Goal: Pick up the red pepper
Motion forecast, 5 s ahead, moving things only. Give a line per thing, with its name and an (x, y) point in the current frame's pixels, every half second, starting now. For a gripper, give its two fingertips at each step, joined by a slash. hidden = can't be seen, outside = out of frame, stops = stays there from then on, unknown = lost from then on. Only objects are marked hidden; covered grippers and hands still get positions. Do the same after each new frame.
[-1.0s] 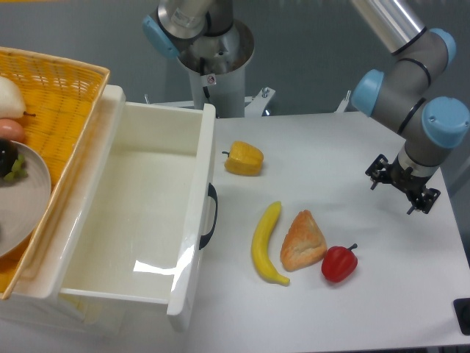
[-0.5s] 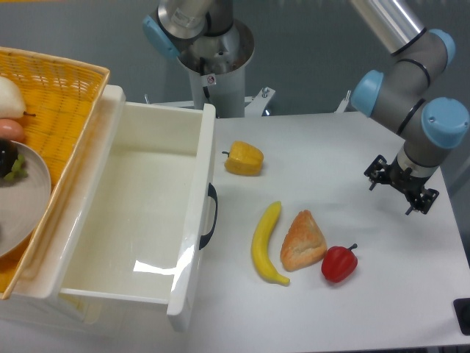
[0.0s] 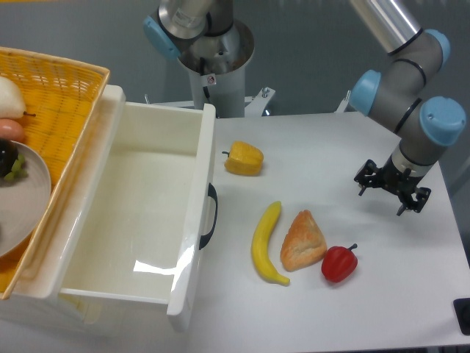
red pepper: (339, 264) (339, 264) (339, 264) (339, 264) (339, 264) (339, 264) (339, 264) (340, 265) (342, 267) (345, 265) (354, 251)
gripper: (397, 211)/(362, 193) (391, 215)/(354, 204) (380, 235)/(343, 217) (375, 240)/(339, 220) (368, 250)/(332, 230) (372, 260)/(336, 239) (370, 266)/(334, 245) (366, 271)/(332, 250) (360, 268)/(334, 252) (353, 263)/(341, 257) (362, 251)/(352, 246)

